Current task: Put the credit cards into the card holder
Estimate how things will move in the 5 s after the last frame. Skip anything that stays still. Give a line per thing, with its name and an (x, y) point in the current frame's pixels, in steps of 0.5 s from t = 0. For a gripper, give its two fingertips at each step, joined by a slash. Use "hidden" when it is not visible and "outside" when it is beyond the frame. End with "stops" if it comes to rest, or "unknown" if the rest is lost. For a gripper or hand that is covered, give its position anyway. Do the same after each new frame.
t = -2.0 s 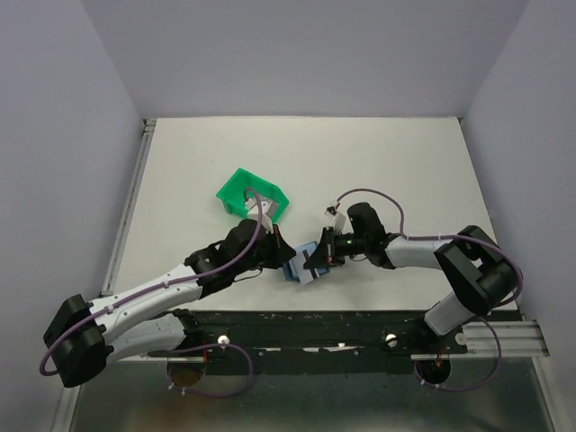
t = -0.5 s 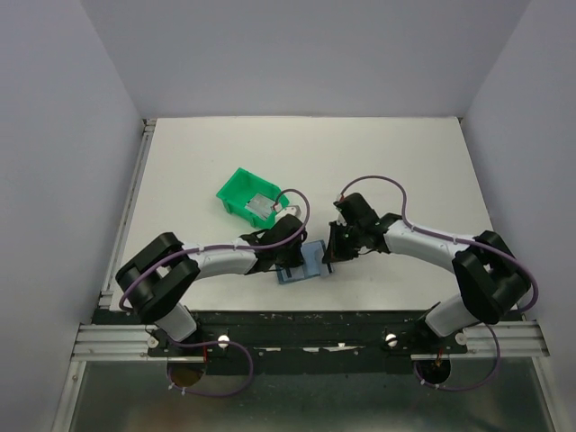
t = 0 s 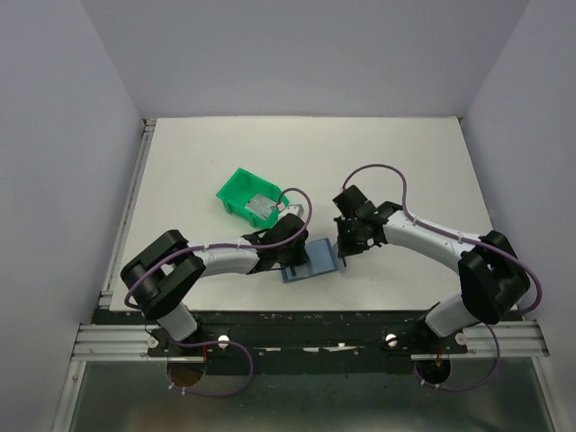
robot's right gripper: (342, 254)/(342, 254) (344, 255)/(344, 255) (331, 254)/(331, 254) (336, 255)/(336, 255) (336, 256)/(336, 256) (331, 258)/(331, 258) (331, 256)/(331, 256) (337, 256)/(337, 256) (336, 254)/(336, 254) (331, 257)/(331, 257) (322, 259)/(322, 259)

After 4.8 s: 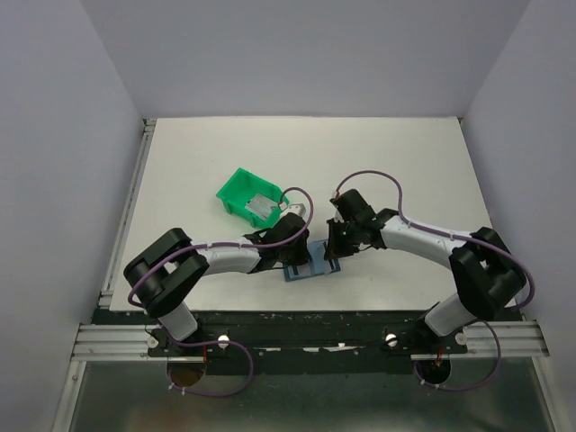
grey credit card with black stripe: (329, 259) (335, 260) (341, 260) (347, 260) (343, 258) stops
robot's left gripper: (311, 258)/(311, 258) (311, 258)/(311, 258) (311, 258)/(311, 258) (311, 258)/(311, 258) (311, 258)/(311, 258) (311, 258)/(311, 258) (311, 258)/(311, 258) (309, 257)/(309, 257) (324, 255)/(324, 255) (326, 258)/(326, 258) (317, 264)/(317, 264)
robot's right gripper: (326, 258)/(326, 258) (328, 258)/(328, 258) (342, 256)/(342, 256) (347, 257)/(347, 257) (342, 249)/(342, 249) (338, 253)/(338, 253) stops

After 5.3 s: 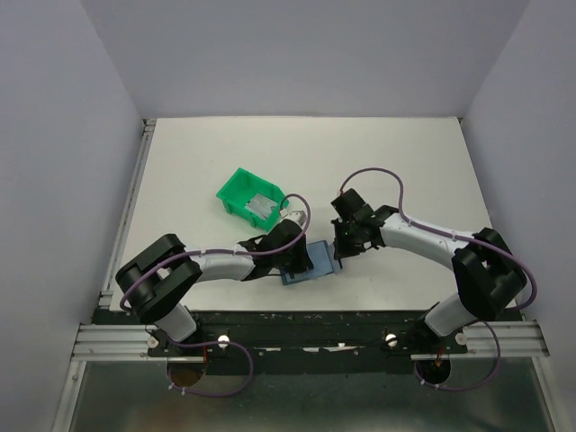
blue card holder: (308, 263) (306, 263) (304, 263) (301, 264) (298, 265) stops
grey credit card with black stripe: (337, 258) (333, 249) (327, 257) (325, 265) (323, 273) (318, 272) (312, 266) (298, 266) (297, 267) (301, 260) (301, 261)
robot's left gripper: (312, 267)/(312, 267) (311, 267)/(311, 267) (311, 267)/(311, 267) (311, 267)/(311, 267) (310, 267)/(310, 267) (300, 266)/(300, 266) (294, 255)/(294, 255) (282, 253)/(282, 253) (280, 259)/(280, 259) (285, 264)/(285, 264) (282, 268)/(282, 268)
robot's right gripper: (338, 256)/(338, 256) (338, 245)/(338, 245) (329, 271)/(329, 271) (329, 277)/(329, 277) (323, 272)/(323, 272) (316, 270)/(316, 270) (310, 265)/(310, 265) (296, 264)/(296, 264) (296, 266)/(296, 266) (299, 260)/(299, 260) (304, 257)/(304, 257)

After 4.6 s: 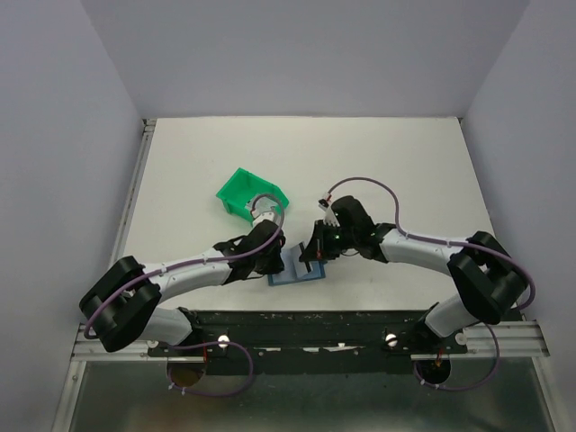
grey credit card with black stripe: (301, 259) (301, 261) (301, 263) (298, 264) (295, 264) (292, 264) (289, 262) stops
robot's left gripper: (285, 265)/(285, 265) (282, 268)/(282, 268) (279, 270)/(279, 270) (278, 270)/(278, 270) (278, 270)/(278, 270) (278, 270)/(278, 270) (279, 270)/(279, 270) (278, 270)/(278, 270) (272, 267)/(272, 267) (268, 273)/(268, 273) (269, 271)/(269, 271)
robot's right gripper: (301, 259)/(301, 259) (303, 258)/(303, 258) (300, 262)/(300, 262) (299, 264)/(299, 264) (296, 263)/(296, 263) (291, 264)/(291, 264) (289, 262)/(289, 262) (288, 263)/(288, 263) (287, 262)/(287, 262) stops

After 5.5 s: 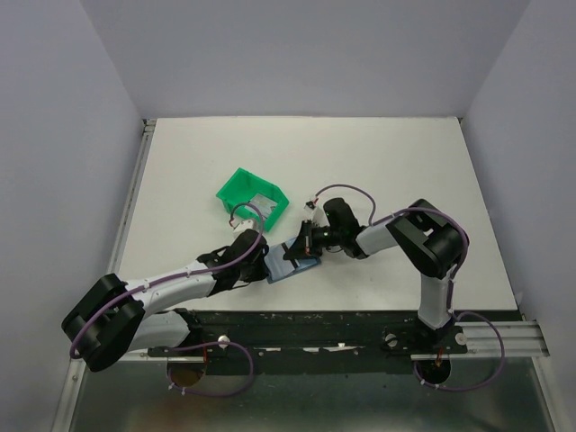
robot's right gripper: (284, 257)/(284, 257) (287, 256)/(287, 256) (289, 254)/(289, 254) (287, 253)/(287, 253) (288, 258)/(288, 258) (283, 256)/(283, 256) (278, 260)/(279, 260) (278, 259)/(290, 260) (285, 259)/(297, 259) (291, 259)/(294, 259) (285, 260)/(286, 260)

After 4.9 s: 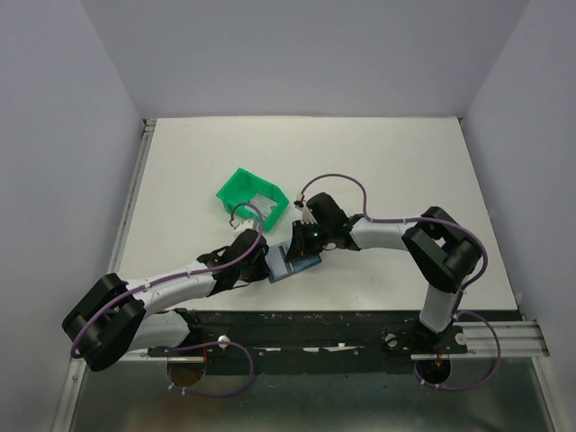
blue card holder: (292, 258) (292, 257) (292, 257) (292, 257) (292, 257) (292, 257) (285, 259) (281, 260) stops
robot's right gripper: (286, 260)/(288, 259) (280, 261)/(286, 260) (291, 242)/(309, 236) (302, 249)/(324, 241) (313, 243)/(325, 238) (319, 240)/(319, 240) (293, 241)/(293, 241) (267, 266)/(272, 264) (273, 243)/(283, 239) (296, 241)/(302, 240) (276, 263)/(280, 261)

